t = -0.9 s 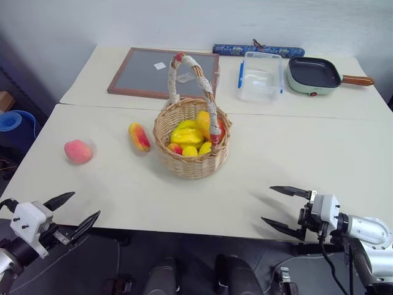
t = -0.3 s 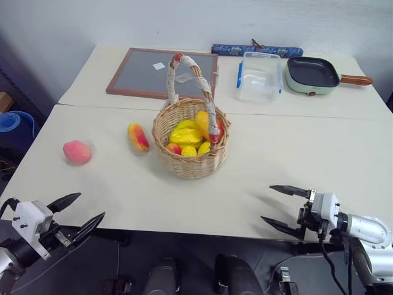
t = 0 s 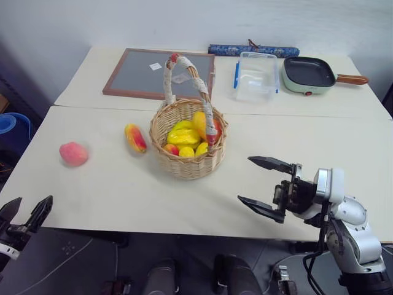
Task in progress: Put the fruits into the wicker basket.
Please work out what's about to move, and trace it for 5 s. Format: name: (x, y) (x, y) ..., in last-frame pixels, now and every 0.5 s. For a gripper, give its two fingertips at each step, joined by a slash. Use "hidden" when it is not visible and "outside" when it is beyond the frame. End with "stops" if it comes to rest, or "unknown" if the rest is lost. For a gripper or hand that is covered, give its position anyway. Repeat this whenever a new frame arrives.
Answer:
pink peach: (76, 152) (76, 152) (74, 155) (139, 143) (178, 137) stops
red and yellow mango: (135, 138) (135, 138) (135, 138) (135, 138) (135, 138) (135, 138) (132, 136) (118, 124) (112, 100) (156, 109) (171, 118)
left gripper: (21, 197)/(52, 195) (37, 136)/(65, 133) (76, 149)/(95, 154) (141, 121)/(156, 137) (139, 98)/(154, 124) (42, 164)/(66, 168) (106, 125)/(121, 127) (106, 120)/(119, 123) (109, 100)/(122, 111) (145, 94)/(157, 116) (131, 125)/(141, 154)
right gripper: (247, 158)/(238, 196) (232, 151)/(222, 192) (232, 152)/(220, 190) (248, 142)/(231, 177) (258, 140)/(238, 173) (247, 139)/(235, 178) (252, 108)/(242, 155) (254, 101)/(245, 144) (260, 96)/(248, 133) (261, 112)/(246, 143) (244, 124)/(223, 150)

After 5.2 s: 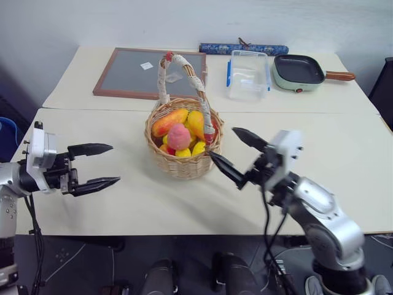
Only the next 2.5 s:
pink peach: (178, 137) (188, 134) (200, 131) (255, 127) (287, 129) (305, 131)
red and yellow mango: (170, 122) (179, 119) (190, 116) (251, 111) (284, 115) (302, 116)
wicker basket: (187, 133) (196, 129) (208, 125) (266, 124) (299, 127) (316, 130)
left gripper: (113, 147)/(120, 178) (128, 141)/(135, 174) (140, 133)/(148, 167) (142, 141)/(149, 172) (136, 150)/(142, 180) (127, 160)/(134, 187)
right gripper: (232, 128)/(208, 152) (226, 120)/(210, 134) (231, 114)/(225, 118) (304, 126)/(289, 135) (354, 142)/(330, 158) (373, 165)/(348, 189)

